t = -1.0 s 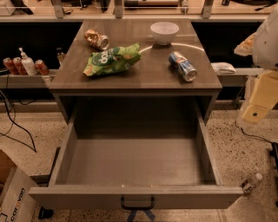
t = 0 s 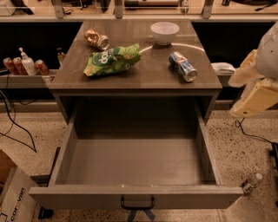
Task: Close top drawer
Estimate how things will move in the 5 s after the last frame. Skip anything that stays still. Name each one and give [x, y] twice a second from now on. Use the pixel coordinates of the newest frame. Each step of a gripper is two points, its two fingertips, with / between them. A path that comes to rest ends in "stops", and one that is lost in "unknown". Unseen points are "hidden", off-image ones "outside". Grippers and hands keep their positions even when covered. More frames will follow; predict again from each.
gray drawer with black handle: [136, 153] [136, 153] [136, 153] [136, 153] [136, 153] [136, 153] [136, 153] [136, 153] [136, 150] [136, 145] [136, 140]
robot gripper with yellow fingers: [229, 84]/[231, 113] [227, 117]/[229, 124] [216, 147]/[218, 155] [201, 163]/[203, 169] [197, 171]/[199, 178] [197, 178]/[199, 185] [194, 188]/[195, 195] [192, 195]/[193, 202] [191, 195]/[192, 201] [190, 183]/[191, 188] [189, 171]/[190, 176]

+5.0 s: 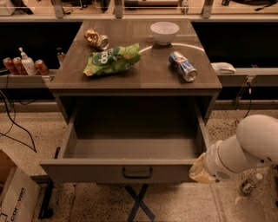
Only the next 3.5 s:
gray drawer with black handle: [136, 140] [136, 138] [137, 134] [137, 128] [137, 124] [137, 120] stops
robot gripper with yellow fingers: [189, 171]/[190, 176] [189, 170]/[189, 175] [183, 160]/[183, 165] [178, 149]/[178, 153] [176, 140]/[176, 145] [175, 132]/[174, 136] [174, 127]/[172, 138] [175, 126]/[169, 142]

